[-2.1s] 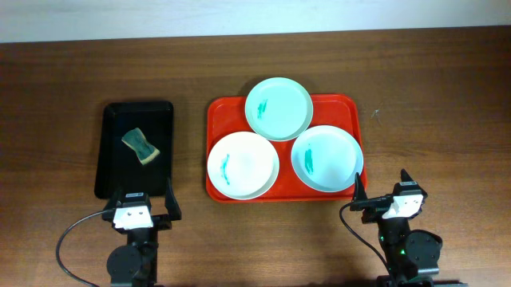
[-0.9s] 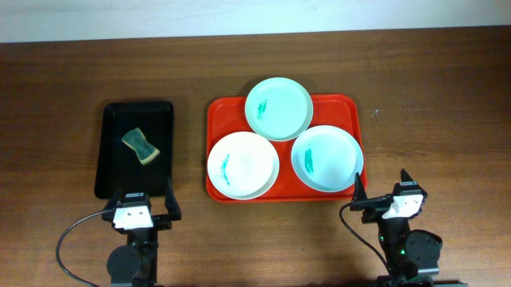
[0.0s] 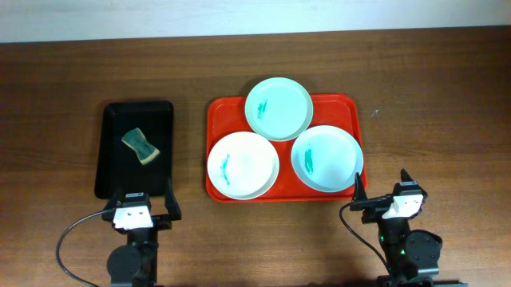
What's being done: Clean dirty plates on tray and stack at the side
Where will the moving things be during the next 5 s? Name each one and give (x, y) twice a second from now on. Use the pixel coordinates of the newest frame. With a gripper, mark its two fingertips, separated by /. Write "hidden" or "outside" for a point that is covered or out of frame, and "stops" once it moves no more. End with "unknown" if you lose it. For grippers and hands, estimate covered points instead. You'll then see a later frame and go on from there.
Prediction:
robot's left gripper: (122, 184)/(166, 179) (156, 178)/(195, 187) (154, 167)/(199, 194) (163, 144)/(201, 148) (117, 137)/(153, 118) (121, 143)/(148, 121) (124, 143)/(147, 125) (124, 143)/(148, 125) (127, 145)/(148, 128) (130, 141)/(141, 133) (139, 147)/(140, 147)

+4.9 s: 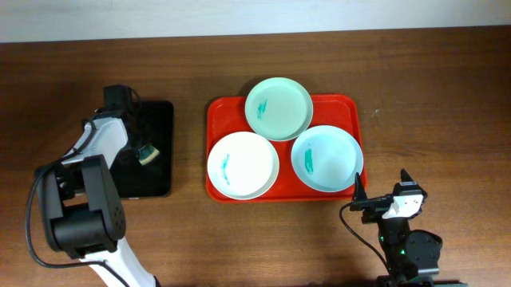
green and yellow sponge: (141, 146) (141, 147) (141, 149) (141, 149) (141, 149) (140, 151) (121, 120) (129, 121) (182, 136) (236, 159) (244, 165)
robot's left gripper: (129, 153)/(148, 139) (131, 161)/(159, 140) (143, 159)/(147, 156) (138, 160)/(149, 151) (134, 157)/(149, 146) (138, 151)/(138, 151) (112, 113)/(112, 113) (138, 149)/(138, 149) (179, 123)/(179, 123) (248, 164)/(248, 164) (227, 159)/(263, 156)

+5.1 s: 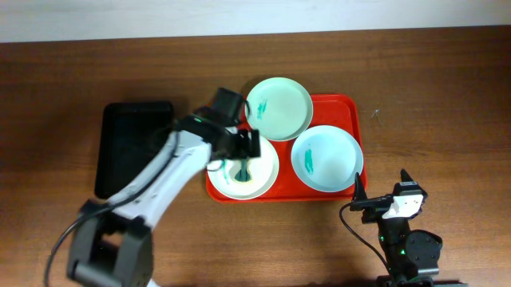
robot's left gripper: (219, 150)/(256, 146) (141, 163)/(181, 149) (140, 165)/(181, 150) (140, 164)/(181, 150) (141, 163)/(182, 149) (141, 162)/(182, 148) (141, 163)/(182, 148) (170, 157)/(201, 149) (223, 154)/(237, 153) (236, 162)/(249, 161) (239, 165)/(257, 165)
robot's right gripper: (358, 174)/(400, 171) (357, 173)/(400, 170) (350, 209)/(371, 171) (347, 157)/(366, 158) (271, 150)/(296, 147) (272, 157)/(284, 155) (269, 161)/(279, 159) (276, 161)/(276, 161) (276, 161)/(276, 161) (277, 163)/(277, 163) (273, 156)/(275, 156)

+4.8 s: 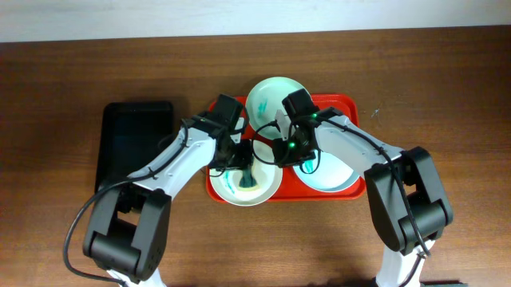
green and yellow sponge: (248, 171) (245, 164) (246, 165) (246, 166) (237, 164) (221, 156) (235, 151) hidden hidden (152, 137) (152, 137)
white plate: (246, 172) (244, 165) (245, 166) (246, 166) (246, 166) (244, 164) (243, 164) (241, 162) (248, 157) (257, 141) (258, 128)
robot's left gripper: (237, 163)/(252, 163) (239, 166)/(258, 166) (240, 167)/(256, 167) (240, 166)/(253, 166) (243, 169)/(243, 169) (213, 157)/(213, 157) (237, 151)/(237, 151) (219, 147)/(219, 147) (197, 131)/(197, 131) (147, 135)/(147, 135) (146, 136)/(146, 136)
robot's right gripper: (275, 162)/(277, 162) (276, 158)/(279, 157) (277, 161)/(281, 161) (277, 161)/(281, 161) (277, 161)/(281, 161) (276, 161)/(279, 161) (276, 161)/(279, 161) (275, 161)/(279, 161) (278, 160)/(278, 160) (283, 120)/(283, 120) (269, 104)/(270, 103)

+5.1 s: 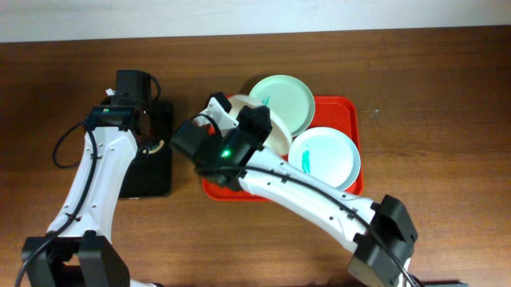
green and yellow sponge: (152, 137) (159, 136) (176, 136) (203, 140) (232, 152) (250, 164) (232, 159) hidden hidden (146, 125) (146, 125)
white plate: (259, 126) (263, 143) (246, 155) (244, 160) (247, 159) (248, 155) (246, 154) (249, 145) (257, 123) (261, 109) (273, 119)
robot's left gripper: (147, 136)/(147, 136) (156, 135)/(156, 135) (177, 134)/(177, 134) (202, 138)/(202, 138) (229, 151)/(229, 151) (250, 167)/(250, 167) (215, 152)/(215, 152) (190, 121)/(190, 121) (144, 125)/(144, 125) stops
robot's right gripper: (266, 110)/(266, 110) (294, 131)/(294, 131) (279, 153)/(279, 153) (276, 157)/(277, 157) (280, 154)/(280, 154) (281, 153)/(281, 153) (279, 153)/(279, 153) (279, 147)/(279, 147) (270, 108)/(270, 108) (274, 95)/(274, 95) (296, 106)/(297, 106)

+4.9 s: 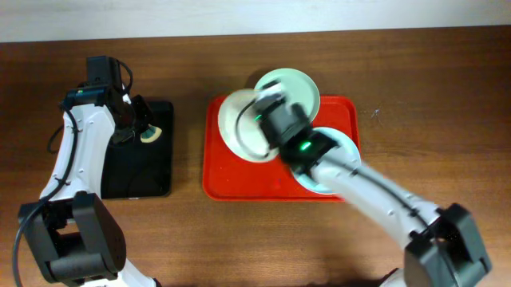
green and yellow sponge: (146, 125) (146, 125) (146, 125) (146, 125) (148, 124) (160, 121) (171, 119) (184, 117) (202, 118) (208, 120) (239, 133)
white plate: (250, 125) (367, 96) (377, 106) (387, 116) (395, 124) stops
pale green plate: (286, 100) (286, 100) (286, 100) (286, 100) (283, 102) (271, 115) (259, 127) (249, 137) stops
robot's left gripper: (145, 126)/(145, 126) (145, 126)/(145, 126) (145, 125)/(145, 125) (145, 124)/(145, 124) (145, 124)/(145, 124) (145, 124)/(145, 124) (145, 124)/(145, 124) (186, 117)/(186, 117) (200, 120)/(200, 120) (209, 120)/(209, 120) (239, 132)/(239, 132)
robot's right gripper: (283, 112)/(283, 112) (407, 111)/(407, 111) (419, 128)/(436, 142) (358, 77)/(391, 85) (308, 107)/(324, 108) (308, 107)/(319, 108) (300, 105)/(300, 105) (279, 132)/(284, 132) (276, 120)/(285, 117) (281, 128)/(281, 128) (280, 135)/(280, 135)

